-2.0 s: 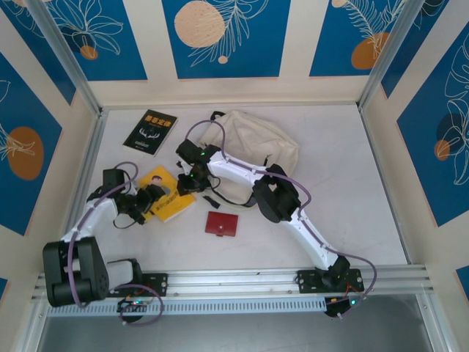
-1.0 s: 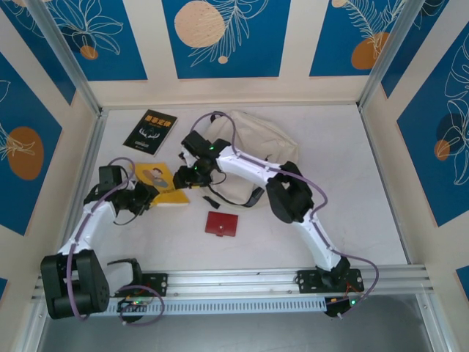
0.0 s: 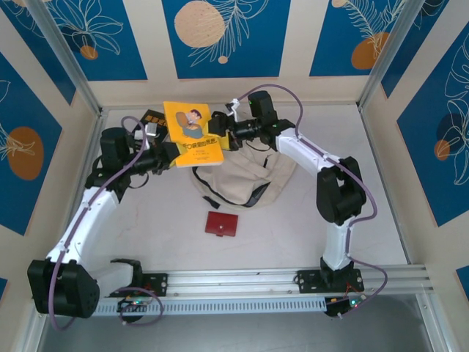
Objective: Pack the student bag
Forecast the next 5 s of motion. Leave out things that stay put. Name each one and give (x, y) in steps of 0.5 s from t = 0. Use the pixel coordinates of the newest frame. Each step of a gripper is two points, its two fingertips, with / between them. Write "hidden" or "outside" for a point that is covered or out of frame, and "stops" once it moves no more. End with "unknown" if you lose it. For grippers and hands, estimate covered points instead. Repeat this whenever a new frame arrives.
yellow book: (193, 134) (200, 131) (198, 128) (198, 132) (199, 140) (192, 147) (178, 153) (164, 158) (161, 163) (178, 164) (194, 166)
robot's left gripper: (185, 153)/(186, 151) (190, 149)/(191, 147) (183, 147)/(188, 136) (186, 154)/(189, 140) (191, 151)/(191, 150) (173, 155)/(174, 154) (150, 156)/(151, 155) (148, 164)/(149, 163) (147, 169)/(148, 168) (161, 168)/(162, 168) (174, 173)/(174, 172)
robot's right gripper: (203, 133)/(212, 143) (211, 132)/(213, 138) (211, 131)/(212, 134) (208, 136)/(209, 139) (213, 143)/(214, 146) (219, 157)/(234, 163) (208, 178)/(224, 177) (211, 181)/(221, 180) (220, 173)/(221, 173) (219, 123)/(219, 123) (212, 123)/(212, 123)

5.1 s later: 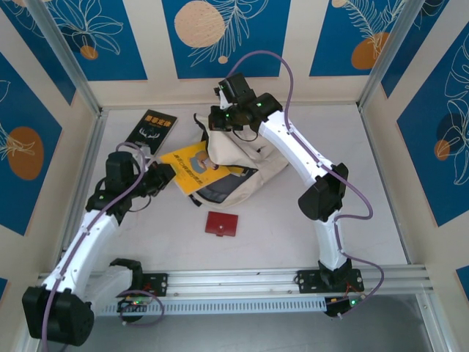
yellow book: (196, 166) (210, 160) (211, 153) (219, 149) (233, 148) (241, 147) (241, 146) (238, 147) hidden hidden hidden
black book: (150, 132) (150, 132) (150, 132) (150, 132) (150, 132) (150, 132) (150, 132) (150, 132) (150, 132) (151, 134) (153, 141)
robot's left gripper: (176, 172)/(177, 171) (193, 165)/(194, 163) (195, 159)/(196, 158) (203, 154)/(203, 153) (222, 149)/(223, 147) (226, 152)/(232, 144) (215, 160)/(223, 150) (175, 172)/(189, 162) (148, 161)/(168, 148) (148, 140)/(164, 131) (152, 143)/(168, 135)
robot's right gripper: (211, 124)/(212, 124) (210, 126)/(211, 126) (215, 123)/(215, 123) (217, 122)/(217, 122) (222, 121)/(222, 121) (224, 121)/(225, 121) (226, 121)/(226, 122) (223, 147)/(223, 147) (215, 164)/(233, 168) (225, 162)/(243, 166) (224, 162)/(242, 167)

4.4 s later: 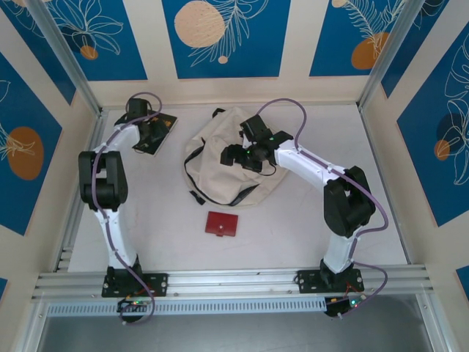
black book: (150, 132) (153, 140) (155, 148) (158, 155) (158, 180) (158, 183) (158, 183) (158, 183) (161, 185) stops
robot's left gripper: (148, 141)/(163, 132) (152, 143)/(168, 135) (153, 148)/(168, 142) (162, 169)/(178, 164) (164, 196)/(180, 191) (141, 183)/(159, 174) (129, 188)/(145, 177) (132, 193)/(148, 181) (144, 205)/(156, 195) (149, 210)/(161, 199) (145, 210)/(158, 199)
robot's right gripper: (224, 162)/(243, 166) (224, 162)/(243, 167) (223, 163)/(241, 167) (223, 162)/(241, 167) (222, 161)/(240, 166) (185, 167)/(198, 168) (162, 190)/(170, 188) (163, 192)/(172, 189) (177, 193)/(187, 190) (179, 193)/(190, 192) (182, 194)/(190, 193)

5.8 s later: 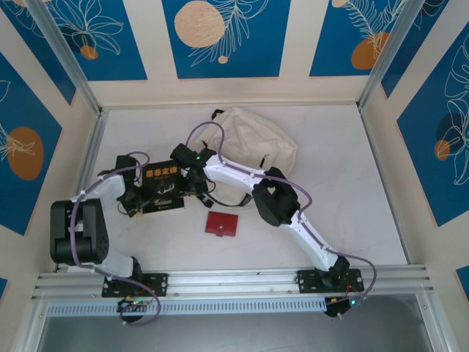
black book: (163, 186) (163, 186) (163, 186) (164, 183) (167, 182) (169, 181) (168, 178) (167, 176) (174, 156) (190, 132) (202, 115)
robot's left gripper: (141, 211)/(155, 202) (145, 209)/(159, 201) (146, 208)/(158, 201) (145, 209)/(160, 200) (151, 202)/(169, 189) (162, 204)/(177, 187) (165, 195)/(172, 183) (160, 187)/(162, 185) (153, 161)/(154, 160) (178, 144)/(179, 143) (186, 128)/(186, 126)
robot's right gripper: (182, 195)/(190, 194) (181, 194)/(188, 194) (179, 197)/(185, 197) (179, 190)/(179, 190) (188, 183)/(189, 183) (192, 179)/(192, 179) (193, 175)/(199, 176) (197, 169)/(211, 172) (205, 157)/(222, 164) (207, 133)/(216, 144) (203, 123)/(208, 138)

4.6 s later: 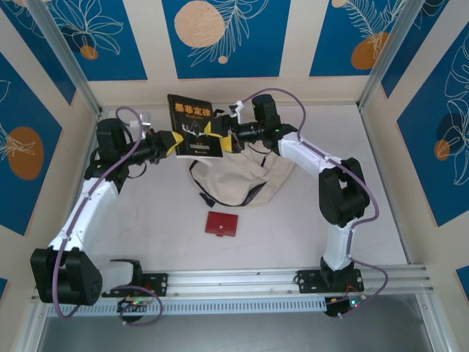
black book: (195, 128) (202, 116) (202, 120) (203, 123) (204, 124) (202, 128) (203, 134) (188, 138) (168, 144) (148, 157) (147, 162)
robot's left gripper: (181, 140)/(182, 139) (186, 128)/(186, 126) (186, 134)/(187, 132) (184, 143)/(188, 130) (192, 156)/(198, 135) (198, 149)/(199, 136) (196, 150)/(196, 143) (196, 151)/(196, 148) (162, 154)/(163, 151) (141, 164)/(143, 161) (139, 169)/(141, 167)
robot's right gripper: (205, 132)/(215, 144) (204, 122)/(208, 137) (218, 120)/(219, 128) (218, 127)/(219, 129) (219, 126)/(220, 129) (214, 131)/(215, 133) (214, 136)/(214, 139) (213, 142)/(216, 150) (221, 162)/(236, 168) (203, 184)/(218, 182) (214, 184)/(216, 183)

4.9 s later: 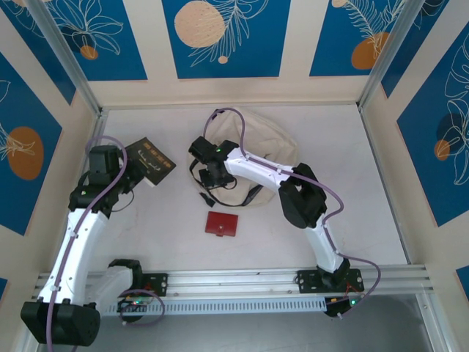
black book: (144, 161) (156, 164) (181, 164) (197, 159) (209, 153) (215, 147) (221, 146) (222, 143) (234, 144) (244, 141) (244, 142)
robot's left gripper: (139, 169)/(141, 167) (148, 172)/(150, 170) (166, 173)/(167, 171) (191, 170)/(192, 169) (204, 157)/(205, 156) (204, 153)/(205, 151) (212, 151)/(213, 149) (211, 148)/(212, 146) (223, 151)/(224, 149) (234, 144)/(236, 142) (232, 155)/(238, 142)
robot's right gripper: (212, 185)/(217, 184) (221, 163)/(221, 163) (224, 126)/(224, 126) (222, 124)/(222, 124) (224, 127)/(224, 127) (225, 125)/(225, 125) (226, 123)/(227, 123) (227, 123)/(227, 123) (229, 122)/(229, 122) (230, 121)/(230, 121) (234, 122)/(234, 122)

